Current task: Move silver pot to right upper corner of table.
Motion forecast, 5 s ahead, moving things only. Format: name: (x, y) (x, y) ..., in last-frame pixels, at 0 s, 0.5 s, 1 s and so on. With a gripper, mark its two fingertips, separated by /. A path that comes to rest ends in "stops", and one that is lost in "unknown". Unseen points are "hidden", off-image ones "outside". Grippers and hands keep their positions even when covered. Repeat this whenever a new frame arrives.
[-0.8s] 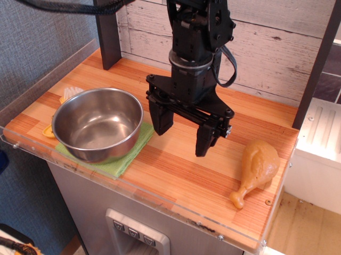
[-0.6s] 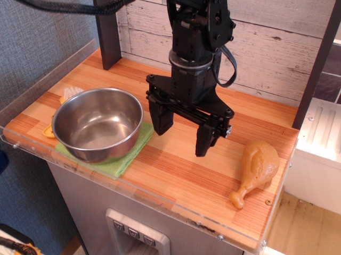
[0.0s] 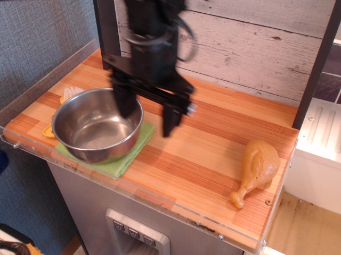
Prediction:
silver pot: (98, 125) (98, 125) (98, 125) (97, 123) (96, 119) (143, 106) (202, 99) (218, 102) (226, 101) (231, 104) (233, 106)
black robot gripper: (126, 115)/(167, 135) (106, 117)/(142, 134) (119, 130)/(146, 146) (127, 135)/(144, 146) (130, 133)/(139, 138) (177, 123)/(182, 126) (233, 118)/(239, 122) (248, 123)/(254, 126) (255, 124)/(261, 127) (256, 124)/(268, 131) (241, 115)/(271, 128)

